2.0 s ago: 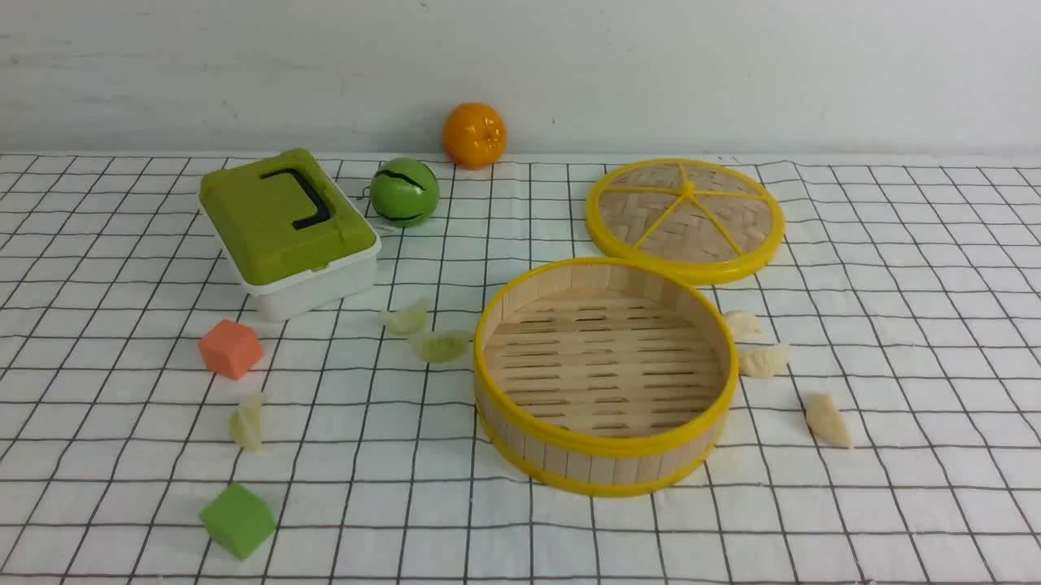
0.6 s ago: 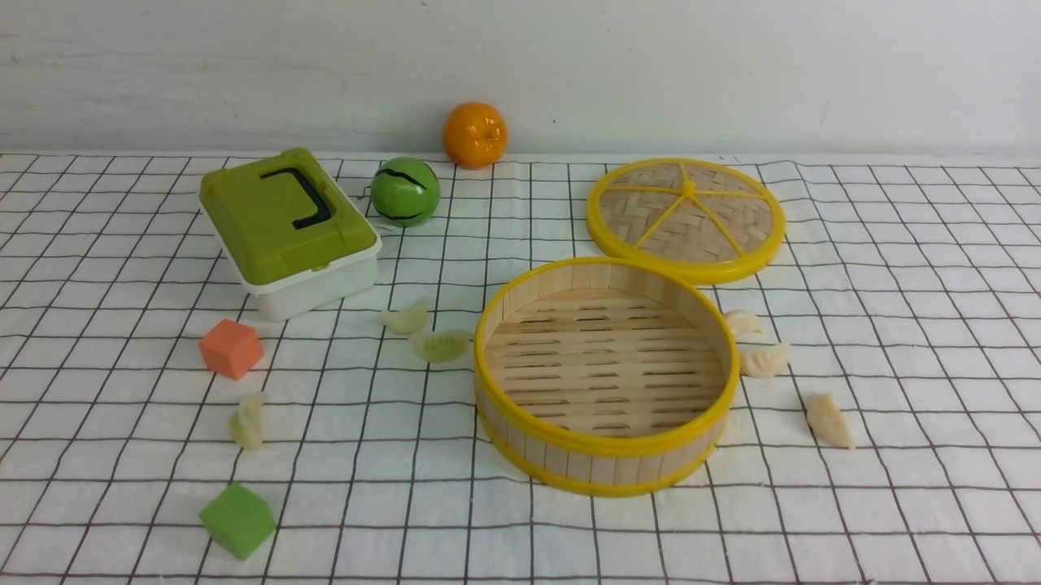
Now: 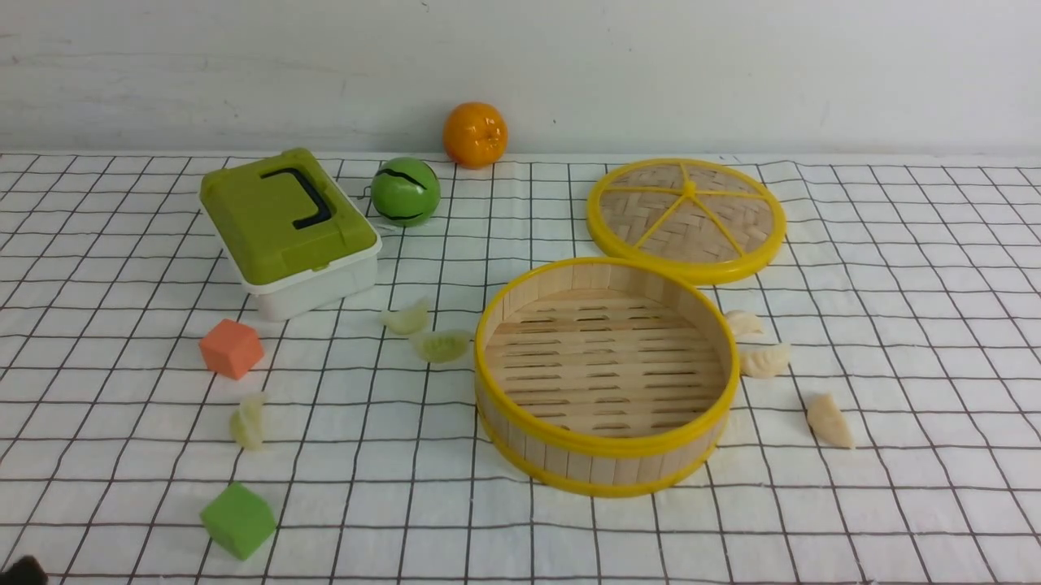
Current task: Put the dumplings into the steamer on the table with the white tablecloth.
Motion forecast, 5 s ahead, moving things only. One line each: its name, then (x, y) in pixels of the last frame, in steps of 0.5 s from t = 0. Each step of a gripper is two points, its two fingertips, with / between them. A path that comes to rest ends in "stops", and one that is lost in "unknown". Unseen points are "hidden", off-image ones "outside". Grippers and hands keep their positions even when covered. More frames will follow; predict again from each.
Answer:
robot's left gripper: outside/(27, 583) outside outside (131, 377)/(131, 377) (304, 325)/(304, 325) (381, 297)/(419, 306) (398, 295)/(436, 311) (399, 313)/(421, 318) (433, 230)/(433, 230) (390, 274)/(417, 275) (387, 309)/(414, 309)
robot's right gripper: outside outside outside outside outside outside (933, 583)/(937, 583) stops

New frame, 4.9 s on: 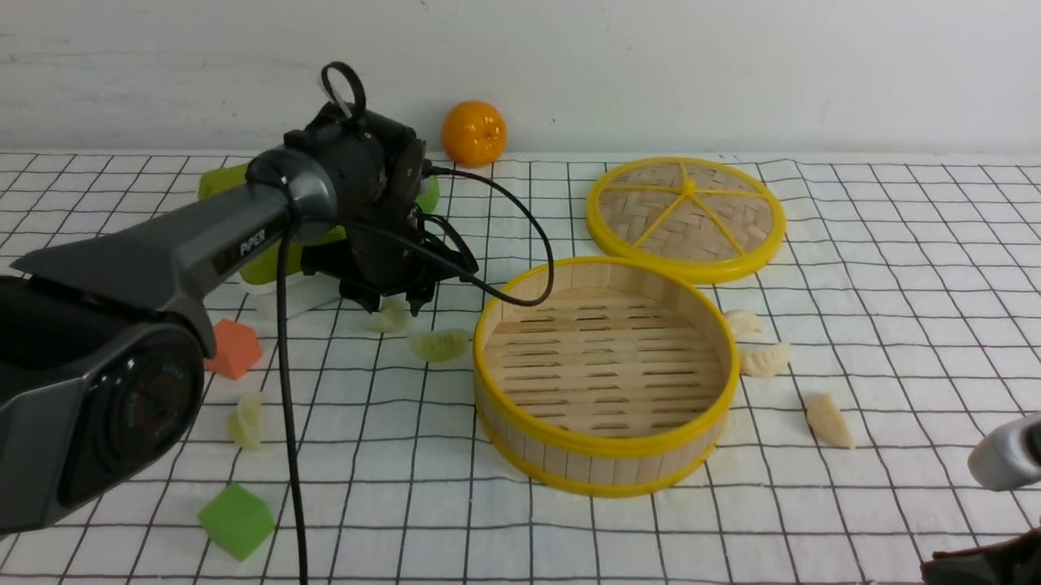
pale green dumpling: (390, 315) (387, 318) (481, 260) (566, 357) (580, 372) (578, 369) (571, 359) (573, 346) stops
robot's left gripper: (385, 306)/(420, 307) (385, 309)/(408, 309) (484, 245)/(509, 245) (577, 326)/(577, 326) (566, 262)/(571, 262) (576, 361)/(632, 366) (573, 367)/(602, 370) (577, 348)/(606, 354) (530, 218)/(588, 230) (244, 349)/(297, 346) (239, 393)/(289, 386)
robot's right gripper: (929, 580)/(939, 575) (928, 579)/(940, 574) (927, 578)/(940, 573) (926, 578)/(940, 572) (925, 579)/(941, 572) (920, 578)/(938, 571) (919, 579)/(938, 571) (918, 580)/(938, 571) (914, 579)/(935, 571) stops

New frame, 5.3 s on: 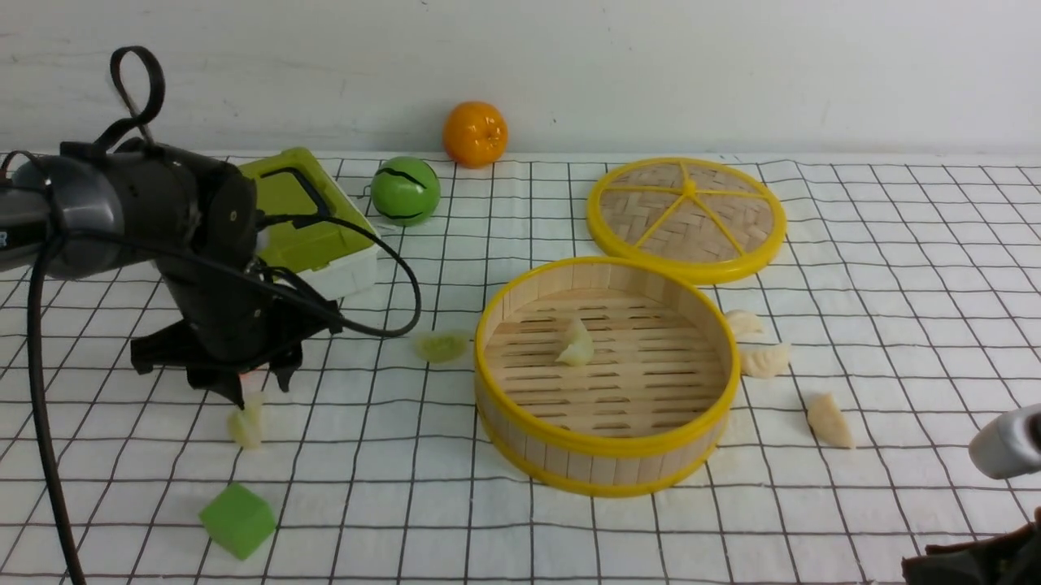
pale green dumpling: (247, 422) (247, 422) (247, 422) (297, 379) (400, 319) (548, 319) (545, 333) stops
robot's left gripper: (246, 395)/(289, 385) (236, 392)/(270, 386) (221, 382)/(261, 374) (239, 414)/(262, 409) (420, 287)/(442, 284) (536, 297)/(556, 303) (549, 314)/(571, 322) (492, 235)/(540, 256) (447, 302)/(479, 326) (438, 331)/(459, 351) (440, 341)/(441, 342)

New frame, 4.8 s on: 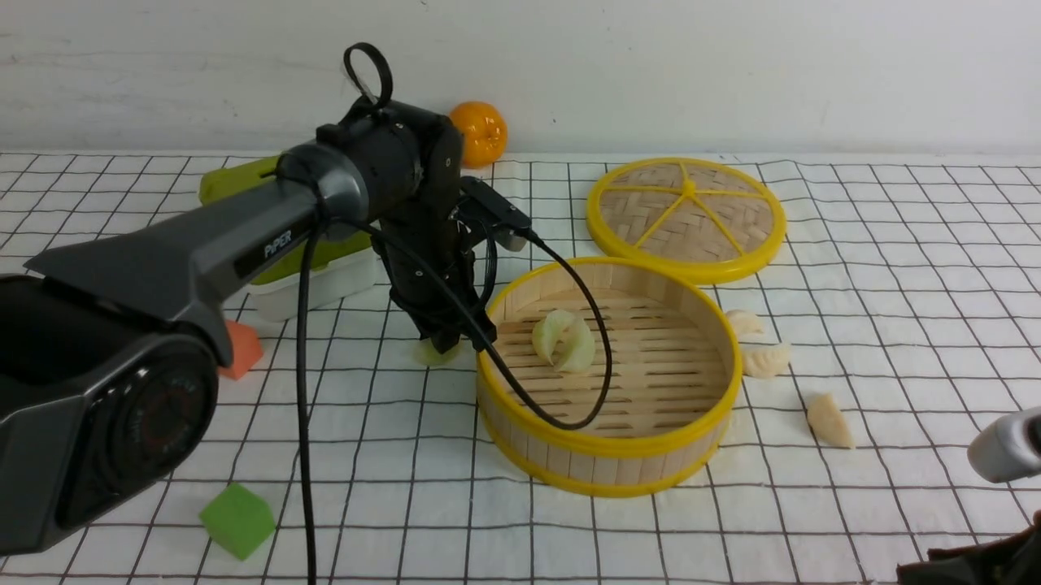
pale green dumpling: (439, 349) (494, 350) (557, 350) (620, 351) (621, 351) (622, 348) (623, 345) (623, 345) (623, 345) (623, 345) hidden
cream dumpling: (828, 419) (828, 419) (828, 419) (828, 419) (828, 419) (828, 419) (828, 419) (831, 421) (844, 417) (859, 406) hidden
robot's left gripper: (443, 340)/(453, 350) (424, 310)/(424, 310) (583, 283)/(583, 283) (639, 334)/(639, 334) (634, 336)/(636, 336) (620, 313)/(654, 315) outside (159, 190)/(159, 190) (58, 473)/(58, 473) (109, 439)/(109, 439) (113, 433)/(113, 433)
robot's right gripper: (904, 583)/(934, 573) (905, 583)/(936, 572) (904, 580)/(936, 568) (904, 580)/(936, 567) (904, 583)/(936, 571) (903, 583)/(935, 571) (895, 546)/(929, 540) (822, 407)/(882, 396) (816, 423)/(852, 420) (784, 324)/(810, 323) (530, 379)/(554, 377)

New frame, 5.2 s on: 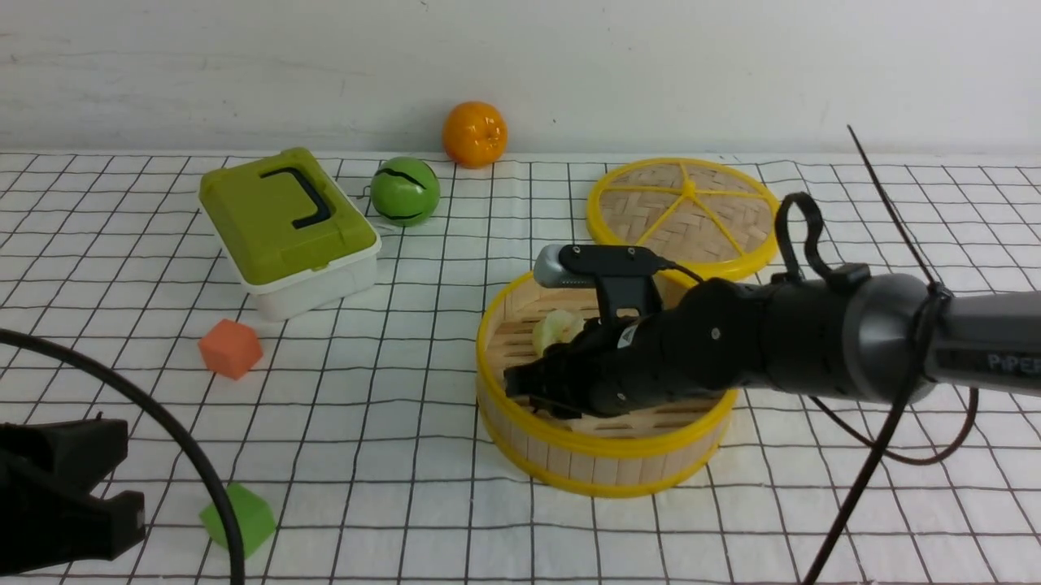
cream dumpling: hidden hidden (742, 325) (751, 327) (798, 338) (828, 345) (831, 346) (851, 354) (748, 315) (598, 417) (594, 412)
robot's left gripper: (115, 435)/(115, 435) (125, 441)/(125, 441) (130, 438)/(130, 438) (159, 453)/(159, 453) (169, 464)/(170, 464) (168, 463)/(170, 463) (169, 461)/(172, 462) stops
robot's right gripper: (529, 395)/(553, 394) (510, 347)/(575, 348) (765, 290)/(827, 308) (738, 282)/(781, 278) (740, 321)/(759, 313) (816, 323)/(849, 308) (800, 352)/(853, 354) (820, 360)/(867, 356) (687, 312)/(726, 299) (592, 442)/(614, 406) (574, 422)/(595, 386)

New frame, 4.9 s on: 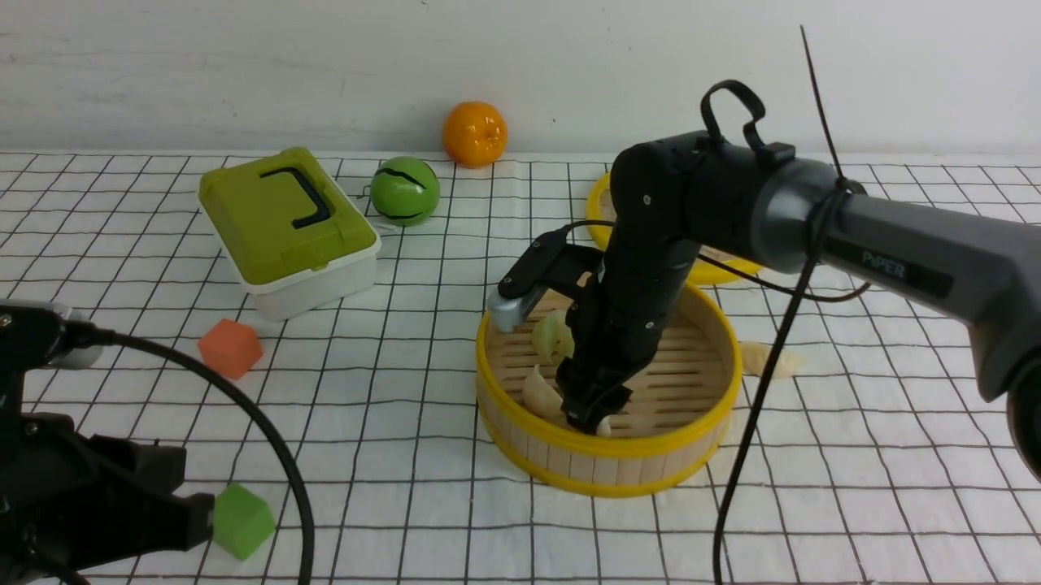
cream dumpling: (771, 361) (771, 361) (771, 361) (776, 369) (743, 308) (691, 338) (633, 392) stops
robot's right gripper: (576, 425)/(597, 389) (576, 388)/(599, 344) (735, 315)/(767, 291) (745, 381)/(767, 368) (747, 305)/(765, 302) (614, 396)/(632, 392) (607, 382)/(659, 374) (831, 84)/(833, 83) outside (1003, 556)/(1006, 553) outside

